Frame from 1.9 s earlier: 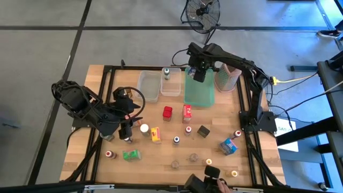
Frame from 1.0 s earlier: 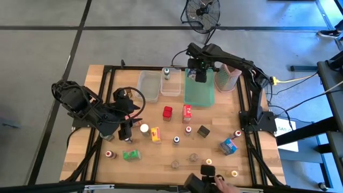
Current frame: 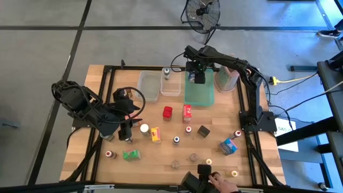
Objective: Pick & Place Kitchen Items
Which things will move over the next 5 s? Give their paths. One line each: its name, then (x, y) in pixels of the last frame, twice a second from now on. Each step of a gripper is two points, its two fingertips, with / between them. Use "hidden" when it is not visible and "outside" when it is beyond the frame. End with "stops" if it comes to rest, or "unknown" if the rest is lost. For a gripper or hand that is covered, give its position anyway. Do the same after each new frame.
robot's left gripper: (140, 110)/(142, 119) (140, 110)/(141, 120) (140, 110)/(141, 120) (140, 109)/(142, 119) (142, 111)/(145, 121) (150, 119)/(152, 129) (152, 126)/(153, 137) (146, 130)/(145, 140) stops
robot's right gripper: (199, 75)/(199, 70) (201, 75)/(202, 69) (204, 71)/(205, 64) (213, 77)/(216, 69) (224, 97)/(226, 90) (233, 117)/(233, 110) (226, 121)/(228, 113) (215, 139)/(218, 131) (212, 138)/(215, 131) (210, 139)/(213, 132) (207, 138)/(209, 131)

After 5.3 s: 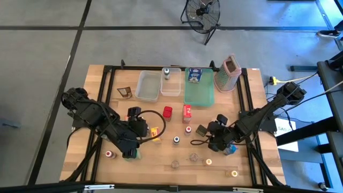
dark square tin: (202, 131) (202, 131) (202, 131) (202, 131) (202, 129) (197, 125) (190, 122) (186, 122) stops
robot's left gripper: (148, 130)/(147, 140) (148, 130)/(147, 140) (148, 129)/(147, 140) (148, 130)/(147, 140) (148, 129)/(148, 139) (150, 123)/(150, 133) (164, 114)/(164, 124) (184, 114)/(184, 125) (190, 117)/(189, 127) (193, 118)/(191, 129) (193, 119)/(191, 127)
robot's right gripper: (206, 136)/(209, 128) (204, 138)/(207, 130) (201, 134)/(204, 127) (202, 134)/(204, 130) (204, 133)/(205, 129) (204, 125)/(206, 121) (194, 124)/(195, 119) (191, 127)/(192, 121) stops

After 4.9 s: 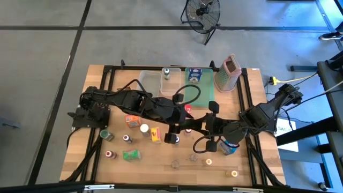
dark square tin: (186, 124) (187, 124) (191, 122) (165, 89) (142, 75) (142, 75) (148, 77) (154, 79) (156, 80) stops
robot's left gripper: (193, 118)/(191, 127) (193, 121)/(192, 127) (187, 118)/(186, 124) (160, 86)/(162, 92) (136, 71)/(140, 76) (143, 70)/(146, 74) (144, 69)/(147, 71) (154, 76)/(156, 79) (151, 73)/(154, 76) (155, 76)/(158, 79) (157, 77)/(159, 80)
robot's right gripper: (192, 128)/(193, 122) (192, 130)/(193, 122) (198, 128)/(201, 115) (208, 129)/(210, 115) (219, 126)/(221, 112) (224, 112)/(227, 99) (228, 97)/(232, 85) (226, 96)/(230, 84) (225, 96)/(229, 84) (224, 95)/(228, 83) (223, 94)/(227, 82)

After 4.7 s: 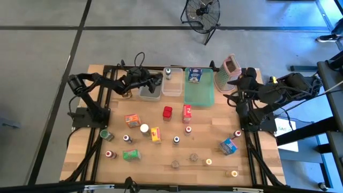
robot's left gripper: (156, 76)/(158, 79) (157, 78)/(159, 81) (158, 79)/(160, 82) (158, 80)/(160, 83) (158, 79)/(161, 83) (159, 78)/(162, 84) (160, 76)/(163, 81) (151, 74)/(154, 81) (145, 80)/(148, 88) (141, 96)/(143, 107) (117, 116)/(114, 126)
robot's right gripper: (223, 95)/(227, 83) (222, 95)/(225, 83) (220, 96)/(223, 83) (218, 96)/(221, 84) (217, 96)/(220, 84) (217, 96)/(220, 83) (216, 98)/(218, 85) (216, 103)/(217, 90) (213, 121)/(212, 108) (209, 141)/(206, 126) (188, 144)/(188, 130)

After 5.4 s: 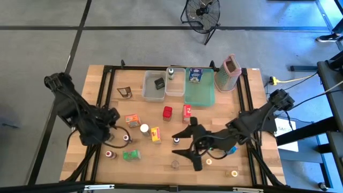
robot's left gripper: (117, 129)/(108, 136) (123, 131)/(115, 136) (127, 135)/(119, 139) (129, 135)/(121, 139) (131, 137)/(123, 140) stops
robot's right gripper: (172, 151)/(172, 137) (169, 155)/(168, 140) stops

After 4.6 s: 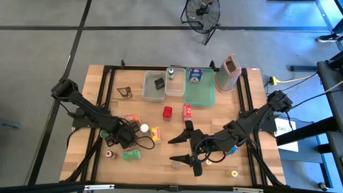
robot's left gripper: (131, 135)/(123, 139) (132, 137)/(125, 141) (131, 138)/(126, 140) (129, 135)/(124, 138) (124, 128)/(120, 132) (130, 118)/(128, 123) (148, 100)/(146, 105) (167, 79)/(167, 85) (170, 74)/(171, 78) stops
robot's right gripper: (169, 158)/(168, 143) (169, 158)/(168, 143) (169, 158)/(168, 143) (169, 157)/(168, 142) (170, 158)/(168, 143) (186, 152)/(182, 135) (198, 145)/(193, 129) (208, 150)/(202, 135) (208, 143)/(203, 128) (208, 134)/(205, 119) (208, 132)/(205, 118)

